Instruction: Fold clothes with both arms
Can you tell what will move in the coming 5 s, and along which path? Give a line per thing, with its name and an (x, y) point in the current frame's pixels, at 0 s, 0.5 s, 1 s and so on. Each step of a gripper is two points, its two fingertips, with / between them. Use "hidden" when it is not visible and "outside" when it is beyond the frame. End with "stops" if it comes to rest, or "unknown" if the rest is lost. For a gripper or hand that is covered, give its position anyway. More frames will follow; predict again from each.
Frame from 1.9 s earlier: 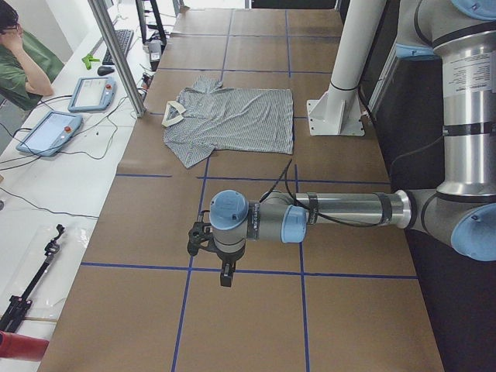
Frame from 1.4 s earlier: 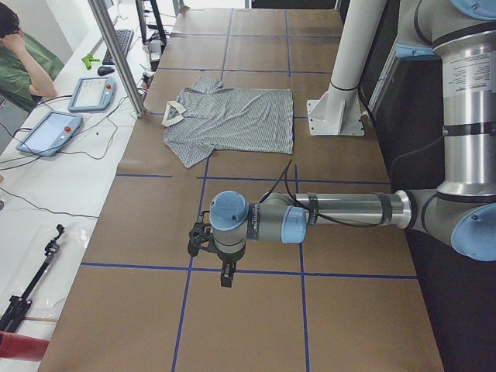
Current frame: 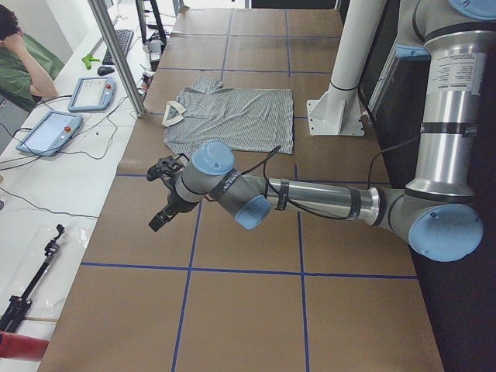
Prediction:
robot's left gripper: (153, 221)/(175, 204) (157, 193)/(177, 178) (159, 189)/(179, 174) stops
robot's right gripper: (233, 4)/outside (219, 24)/(218, 19) (202, 57)/(203, 51) (198, 75)/(199, 71) (200, 79)/(201, 74) (200, 80)/(201, 75) (200, 79)/(201, 77) (201, 79)/(201, 77) (201, 80)/(201, 78) (201, 78)/(201, 78) (202, 71)/(202, 71)

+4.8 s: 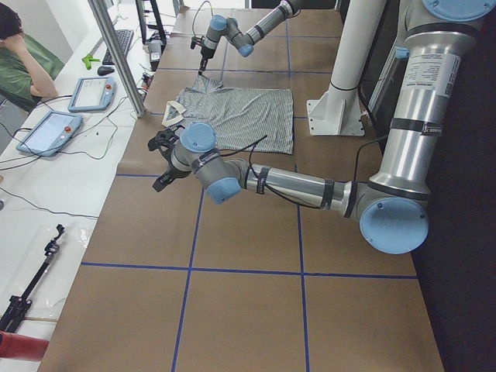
robot's left gripper: (160, 188)/(180, 173) (160, 188)/(180, 173) (160, 189)/(180, 173) (160, 189)/(180, 174) (160, 190)/(180, 174) (160, 190)/(180, 174) (162, 186)/(181, 171) (166, 170)/(181, 153) (179, 162)/(188, 145) (187, 165)/(188, 154) (187, 170)/(188, 160)
robot's right gripper: (201, 75)/(201, 75) (204, 69)/(204, 69) (207, 72)/(207, 72) (205, 79)/(205, 79) (199, 94)/(200, 94) (199, 96)/(199, 95) (192, 93)/(196, 84) (192, 67)/(193, 57) (202, 43)/(200, 36) stops

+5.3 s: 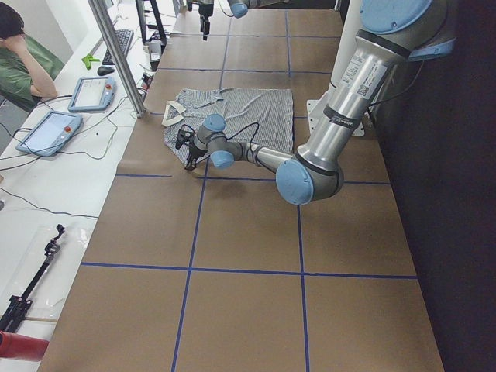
robot's left gripper: (187, 170)/(189, 161) (188, 165)/(188, 164) (188, 152)/(188, 152) (188, 129)/(188, 129) (194, 118)/(194, 118) (198, 113)/(199, 105) (212, 109)/(215, 95) (245, 117)/(248, 102) (274, 139)/(275, 125) (282, 151)/(282, 140) (284, 154)/(284, 146)
robot's right gripper: (206, 41)/(203, 34) (206, 41)/(203, 34) (206, 41)/(203, 34) (206, 41)/(203, 34) (205, 42)/(203, 34) (207, 43)/(205, 36) (228, 61)/(228, 55) (265, 83)/(266, 75) (276, 84)/(277, 77) stops

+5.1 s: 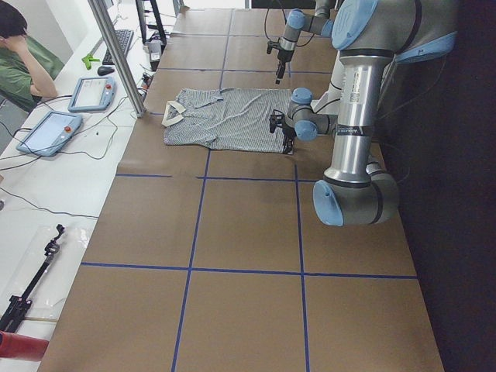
robot's left gripper: (284, 154)/(284, 146) (286, 154)/(286, 146) (287, 154)/(287, 146) (287, 155)/(287, 147) (288, 156)/(288, 149) (290, 156)/(290, 149) (291, 154)/(291, 150) (291, 151)/(291, 150) (291, 148)/(291, 147) stops
robot's right gripper: (277, 84)/(278, 77) (277, 84)/(278, 77) (277, 84)/(278, 77) (277, 84)/(278, 77) (277, 84)/(278, 77) (277, 84)/(277, 77) (277, 84)/(277, 77) (277, 85)/(278, 77) (285, 91)/(286, 83) (287, 95)/(288, 87) (286, 95)/(287, 90)

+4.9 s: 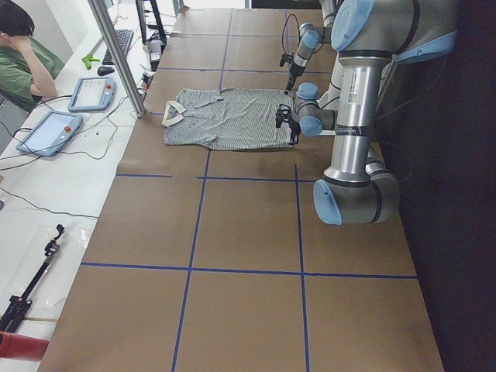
striped polo shirt: (229, 119) (229, 119) (229, 119) (232, 117) (244, 110) (238, 112) (230, 115) (226, 116) stops
robot's left gripper: (291, 144)/(291, 144) (291, 144)/(291, 144) (291, 144)/(291, 144) (292, 142)/(292, 141) (305, 111)/(305, 111) (291, 100)/(292, 100) (244, 109)/(244, 108) (215, 119)/(216, 119) (197, 133)/(197, 132) (194, 140)/(194, 139) (194, 139)/(194, 138)
robot's right gripper: (286, 95)/(288, 90) (286, 95)/(288, 90) (286, 93)/(287, 92) (288, 87)/(288, 86) (297, 59)/(297, 59) (290, 50)/(290, 50) (252, 52)/(252, 52) (223, 65)/(223, 65) (208, 79)/(208, 79) stops

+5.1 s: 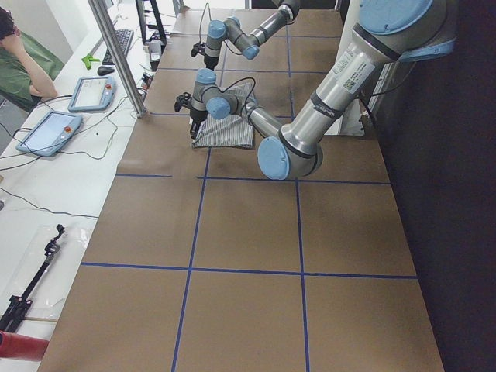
striped polo shirt: (223, 116) (223, 116) (223, 116) (223, 116) (223, 116) (223, 116) (223, 116) (220, 120) (214, 127) (208, 135) (201, 141)
robot's left gripper: (194, 139)/(194, 138) (195, 140)/(200, 131) (211, 144)/(218, 131) (237, 149)/(238, 139) (244, 147)/(245, 140) (248, 147)/(249, 141) (251, 146)/(252, 143) (246, 148)/(246, 148) (214, 162)/(215, 162) (174, 164)/(174, 164) (159, 171)/(161, 169)
robot's right gripper: (208, 83)/(208, 82) (204, 80)/(207, 72) (207, 74)/(208, 65) stops

